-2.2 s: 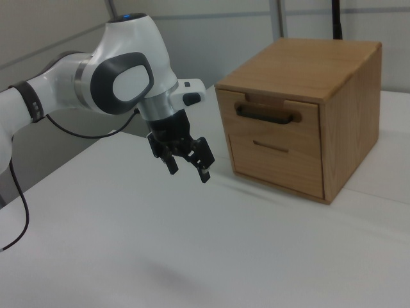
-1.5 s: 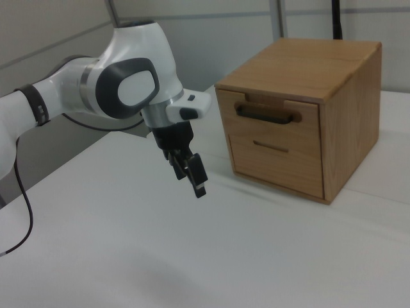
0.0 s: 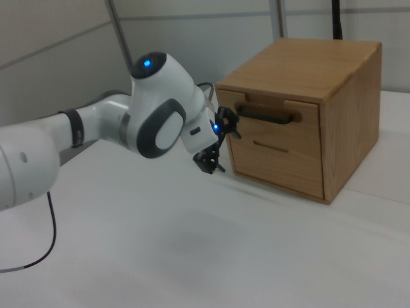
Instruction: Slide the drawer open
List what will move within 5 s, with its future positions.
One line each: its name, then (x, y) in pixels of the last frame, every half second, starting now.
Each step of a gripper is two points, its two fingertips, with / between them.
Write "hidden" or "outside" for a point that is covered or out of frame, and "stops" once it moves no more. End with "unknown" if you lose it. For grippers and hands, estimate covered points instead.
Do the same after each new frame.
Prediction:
wooden drawer with black handle: (288, 106) (288, 106) (288, 106) (288, 106) (288, 106) (285, 110) (281, 114) (277, 118) (269, 128) (261, 137) (253, 145)
gripper: (222, 173)/(237, 142) (251, 154)/(261, 120) (263, 141)/(270, 109) (261, 129)/(264, 111) (262, 121)/(263, 115) (260, 122)/(261, 116) (254, 128)/(255, 122) (246, 136)/(247, 130) (236, 148)/(238, 142) (224, 164)/(226, 159) (210, 173)/(214, 168)

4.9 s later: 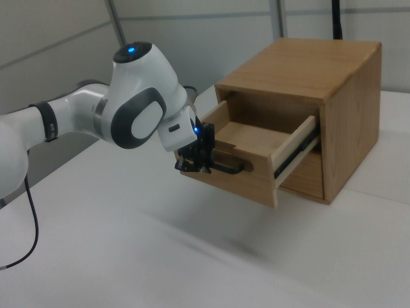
wooden drawer with black handle: (254, 145) (251, 148) (249, 150) stops
gripper: (213, 172)/(216, 167) (200, 179)/(204, 174) (196, 176)/(198, 173) (180, 186)/(193, 170) (170, 204)/(175, 177) (184, 203)/(169, 183) (193, 205)/(167, 192) (194, 207)/(166, 194) (201, 207)/(172, 196) (208, 198)/(178, 187) (211, 195)/(181, 184)

